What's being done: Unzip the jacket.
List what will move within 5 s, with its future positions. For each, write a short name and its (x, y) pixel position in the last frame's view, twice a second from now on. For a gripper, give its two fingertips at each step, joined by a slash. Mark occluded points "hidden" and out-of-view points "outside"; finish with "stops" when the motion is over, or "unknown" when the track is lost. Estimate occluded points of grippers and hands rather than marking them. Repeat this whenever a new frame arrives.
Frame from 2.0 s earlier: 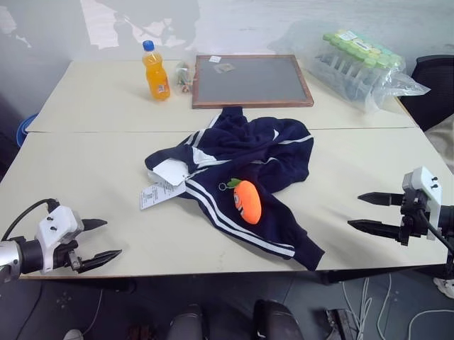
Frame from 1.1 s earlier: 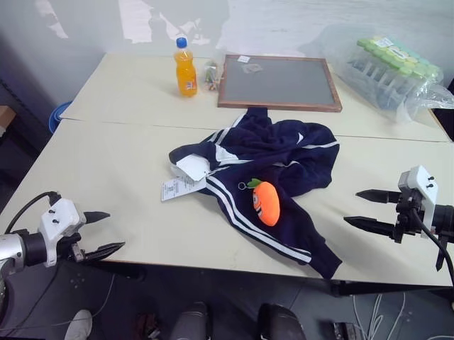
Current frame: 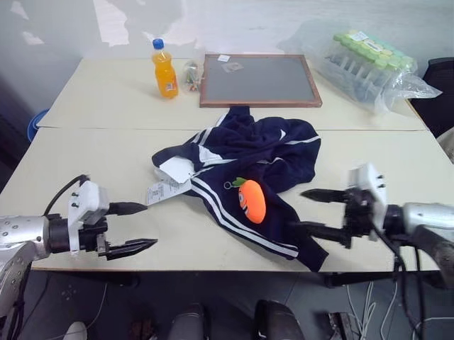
navy jacket with white stripes: (251, 177) (252, 176) (250, 176) (259, 178) (255, 176) (254, 176) (254, 175) (252, 175) (253, 176) (259, 191) (262, 214)
orange plush carrot keychain: (252, 200) (245, 202) (240, 200) (306, 171) (422, 188) (422, 187) (422, 187) (419, 186) (421, 188) stops
white paper hang tags: (172, 180) (172, 179) (171, 179) (180, 178) (175, 178) (175, 178) (175, 178) (172, 179) (172, 180) (168, 194) (160, 216)
left gripper: (148, 208)/(158, 241) (184, 200)/(188, 238) (191, 196)/(195, 234) (216, 178)/(219, 217) (244, 170)/(247, 211) (228, 172)/(229, 209) (211, 173)/(212, 207) (201, 171)/(201, 201) (200, 176)/(200, 188) (189, 201)/(189, 205) (179, 234)/(178, 238)
right gripper: (299, 194)/(288, 224) (257, 192)/(243, 214) (250, 200)/(245, 207) (316, 178)/(312, 181) (427, 194)/(426, 203) (380, 185)/(379, 200) (333, 175)/(333, 196) (289, 164)/(289, 188) (299, 174)/(299, 184) (331, 217)/(331, 221) (347, 255)/(347, 260)

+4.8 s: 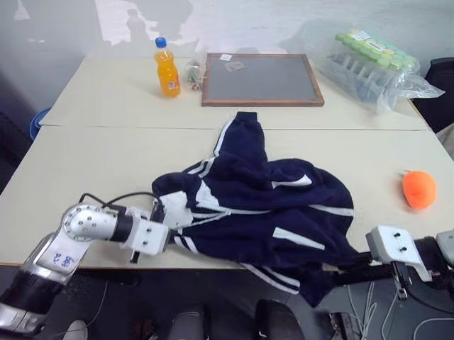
navy jacket with white stripes: (261, 212) (262, 216) (262, 217) (259, 216) (255, 214) (254, 209) (258, 205) (259, 204) (258, 201) (259, 195) (258, 195)
orange plush carrot keychain: (419, 189) (424, 193) (424, 193) (418, 189) (408, 184) (404, 182) stops
white paper hang tags: (160, 217) (159, 216) (158, 221) (154, 225) (150, 227) (154, 223) (165, 212) (166, 211) (166, 210) (171, 204) (169, 205)
left gripper: (180, 233)/(179, 237) (178, 235)/(178, 240) (177, 188)/(176, 213) (193, 175)/(192, 196) (197, 173)/(196, 192) (195, 164)/(196, 183) (196, 152)/(200, 170) (207, 148)/(212, 163) (209, 141)/(212, 150) (198, 138)/(199, 145) (176, 152)/(179, 173)
right gripper: (347, 258)/(347, 263) (347, 251)/(347, 257) (347, 182)/(346, 205) (318, 163)/(313, 182) (309, 166)/(305, 176) (315, 162)/(314, 167) (324, 157)/(323, 161) (316, 161)/(316, 165) (316, 154)/(316, 159) (322, 147)/(321, 155) (310, 147)/(307, 172)

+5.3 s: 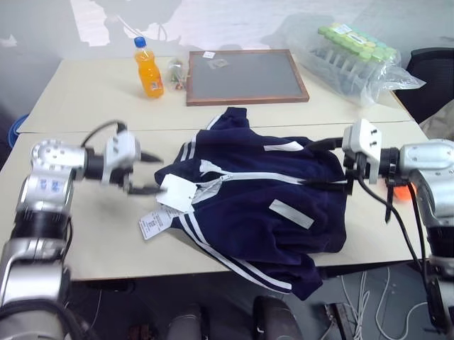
navy jacket with white stripes: (257, 195) (271, 200) stops
orange plush carrot keychain: (402, 181) (424, 193) (426, 193) (424, 193) (424, 193) (425, 193) (427, 194) (426, 193) (424, 193) (423, 192) (421, 191)
white paper hang tags: (168, 205) (184, 199) (185, 199) (190, 193) (195, 188) (212, 178) (235, 172) (260, 184) (261, 185) (260, 183) (259, 182)
left gripper: (163, 161)/(167, 191) (171, 188)/(173, 221) (184, 199)/(182, 230) (192, 188)/(193, 206) (202, 183)/(202, 190) (218, 178)/(217, 182) (243, 174)/(242, 178) (269, 187)/(267, 196) (258, 181)/(254, 212) (237, 170)/(237, 201) (217, 158)/(219, 189)
right gripper: (304, 147)/(298, 183) (286, 175)/(283, 219) (287, 174)/(284, 217) (288, 173)/(283, 216) (287, 173)/(281, 214) (293, 175)/(284, 215) (300, 178)/(289, 218) (307, 182)/(295, 222) (300, 181)/(288, 221) (285, 174)/(274, 208) (271, 167)/(260, 195)

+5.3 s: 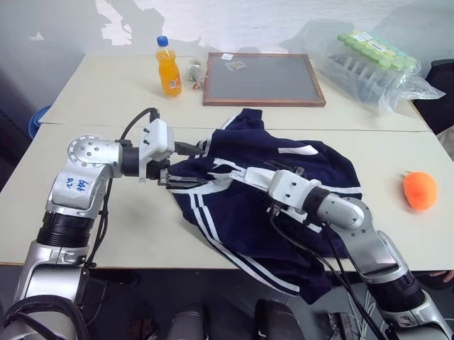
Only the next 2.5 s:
orange plush carrot keychain: (420, 191) (423, 192) (422, 192) (418, 190) (413, 188) (409, 186)
white paper hang tags: (258, 181) (264, 179) (274, 167) (314, 150) (353, 136) (358, 141)
left gripper: (205, 151)/(209, 183) (224, 141)/(227, 170) (237, 167)/(236, 185) (234, 175)/(232, 190) (227, 174)/(225, 189) (219, 164)/(223, 186)
right gripper: (262, 162)/(251, 188) (261, 176)/(258, 182) (275, 169)/(272, 172) (317, 153)/(314, 156) (358, 141)/(355, 144) (366, 144)/(363, 147)

